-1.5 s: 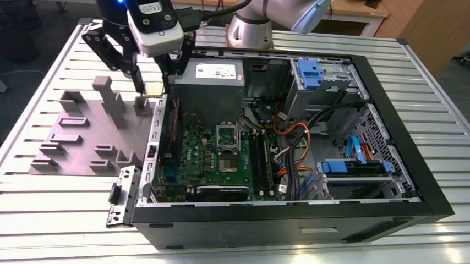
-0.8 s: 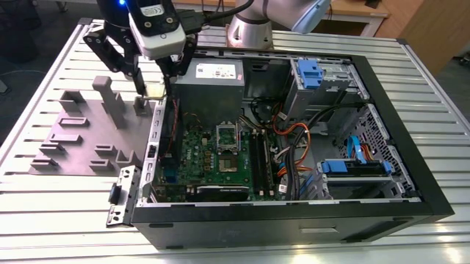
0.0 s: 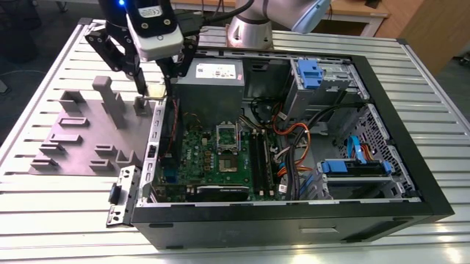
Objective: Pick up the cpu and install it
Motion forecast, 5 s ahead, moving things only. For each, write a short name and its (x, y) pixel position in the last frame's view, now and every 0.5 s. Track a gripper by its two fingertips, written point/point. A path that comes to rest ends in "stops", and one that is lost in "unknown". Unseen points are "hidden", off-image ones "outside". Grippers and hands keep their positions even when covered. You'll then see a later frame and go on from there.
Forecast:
square silver CPU chip: (156, 92) (156, 92) (157, 92) (160, 92) (163, 92) (166, 92) (169, 92) (172, 93) (175, 93) (179, 95) (183, 98)
gripper: (172, 96)/(148, 95) (172, 96)/(148, 95) (173, 96)/(149, 95) (176, 96)/(152, 95) (179, 96)/(155, 95) (183, 96)/(159, 95) (186, 96)/(162, 95) (190, 96)/(166, 95) (192, 97)/(168, 96) (192, 101)/(168, 100) (196, 103)/(171, 102)

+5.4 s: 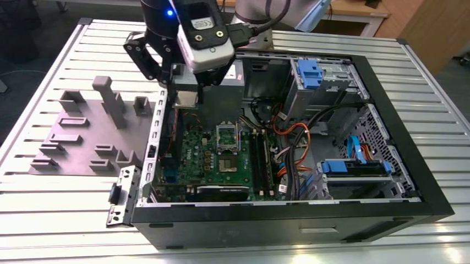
square silver CPU chip: (187, 100) (194, 100) (201, 100) (207, 100) (212, 100) (216, 101) (220, 101) (226, 101) (233, 101) (238, 102) (241, 103)
gripper: (202, 103)/(178, 102) (211, 103)/(187, 102) (218, 103)/(194, 102) (223, 104)/(199, 102) (228, 104)/(204, 102) (231, 104)/(208, 102) (235, 104)/(212, 102) (241, 104)/(217, 102) (247, 105)/(224, 103) (254, 105)/(231, 103) (256, 105)/(232, 103)

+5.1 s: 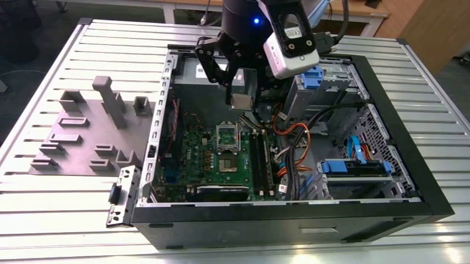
square silver CPU chip: (242, 103) (241, 105) (241, 107) (240, 109) (240, 111) (237, 115) (236, 119) stops
gripper: (256, 105)/(233, 103) (256, 105)/(233, 103) (256, 105)/(233, 103) (256, 110)/(233, 108) (254, 114)/(231, 112) (251, 118)/(229, 116) (250, 121)/(228, 119) (249, 123)/(228, 121) stops

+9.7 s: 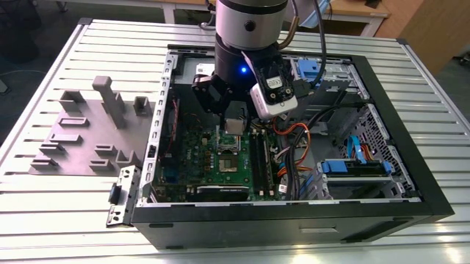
square silver CPU chip: (234, 127) (234, 129) (234, 132) (234, 134) (234, 136) (233, 138) stops
gripper: (248, 129)/(227, 128) (248, 130)/(227, 128) (248, 132)/(227, 132) (248, 135)/(227, 135) (247, 138)/(227, 138) (247, 140)/(227, 140) stops

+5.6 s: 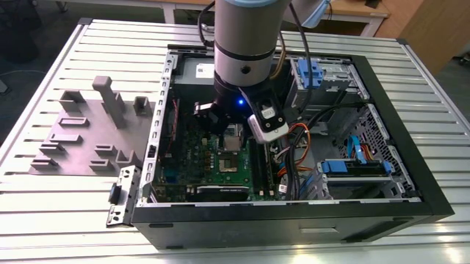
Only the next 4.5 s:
square silver CPU chip: (232, 144) (231, 147) (231, 149) (230, 152) (230, 155) (230, 155) (229, 156) stops
gripper: (245, 145)/(226, 145) (245, 148)/(226, 148) (244, 150)/(226, 151) (244, 154)/(225, 155) (243, 156)/(225, 157) (243, 157)/(225, 157) (243, 157)/(225, 158) stops

